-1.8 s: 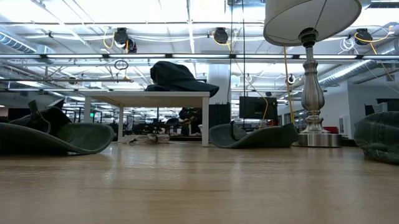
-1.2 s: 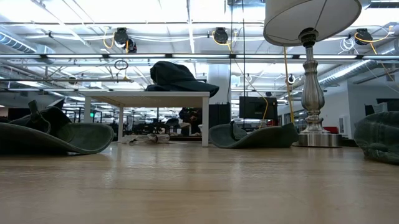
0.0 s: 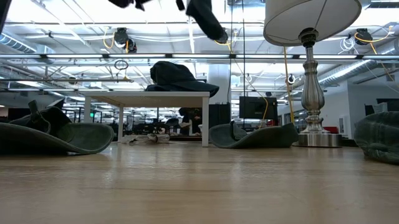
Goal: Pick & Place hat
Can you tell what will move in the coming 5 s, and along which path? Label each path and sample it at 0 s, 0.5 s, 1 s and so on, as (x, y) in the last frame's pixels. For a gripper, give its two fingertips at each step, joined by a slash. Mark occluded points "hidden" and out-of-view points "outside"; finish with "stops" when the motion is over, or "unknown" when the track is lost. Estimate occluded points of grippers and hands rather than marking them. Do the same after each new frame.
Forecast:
navy blue cap: (203, 14) (202, 34) (195, 57) (187, 69) (177, 72) (175, 73) (175, 72) (176, 73) (178, 73) stops
dark blue cap: (179, 78) (179, 78) (179, 79) (178, 79) (172, 80) (170, 80) (170, 80) (172, 80) (175, 80) (180, 80) (179, 80)
robot's left gripper: outside (203, 1)/(203, 1) (197, 25)/(197, 25) (174, 42)/(174, 42) (155, 63)/(155, 63) (151, 69)/(151, 69) (148, 65)/(155, 61) (114, 66)/(125, 66) (124, 83)/(133, 83) (135, 90)/(145, 89) (126, 75)/(136, 73)

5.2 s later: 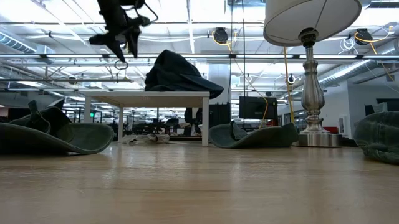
olive green cap: (254, 136) (254, 136) (254, 136) (254, 136) (254, 136) (256, 129) (258, 88) (261, 47) (207, 10) (183, 10) (180, 15)
robot's left gripper: (126, 63)/(137, 59) (133, 29)/(142, 12) (136, 15)/outside (136, 15)/outside (135, 15)/outside (136, 14)/outside (137, 14)/outside (138, 3)/outside outside outside outside
robot's right gripper: outside outside (257, 77)/(246, 70) (264, 127)/(253, 115) (257, 134)/(248, 124) (259, 132)/(258, 131) (267, 77)/(267, 77) outside outside outside outside

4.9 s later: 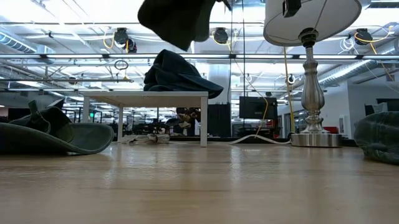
olive green cap: (178, 16) (187, 11) (188, 5) (191, 4) (192, 3) (193, 2) (194, 2) (193, 2) (180, 2) (140, 3) (131, 7)

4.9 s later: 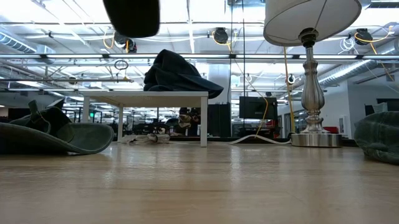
olive green cap: (131, 6) (131, 12) (136, 29) (120, 53) (113, 73) (121, 75) (130, 78) stops
robot's left gripper: outside outside outside (123, 26)/(124, 27) (104, 50)/(105, 50) (119, 54)/(120, 54) (141, 66)/(142, 66) (152, 65)/(154, 65) (148, 69)/(159, 65) (146, 66)/(161, 60) (148, 46)/(160, 37)

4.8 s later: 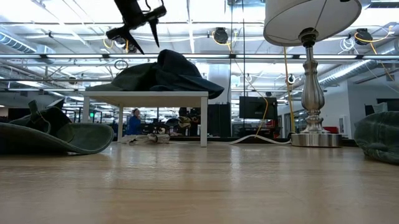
olive green cap: (51, 132) (51, 132) (51, 132) (51, 132) (51, 132) (51, 132) (51, 132) (47, 116) (41, 95) (36, 75) (77, 32)
robot's left gripper: (145, 55)/(159, 47) (155, 33)/(163, 18) (129, 26)/(125, 9) outside (69, 14)/outside (33, 63)/outside (14, 113)/outside (29, 125)/(3, 142) outside outside outside

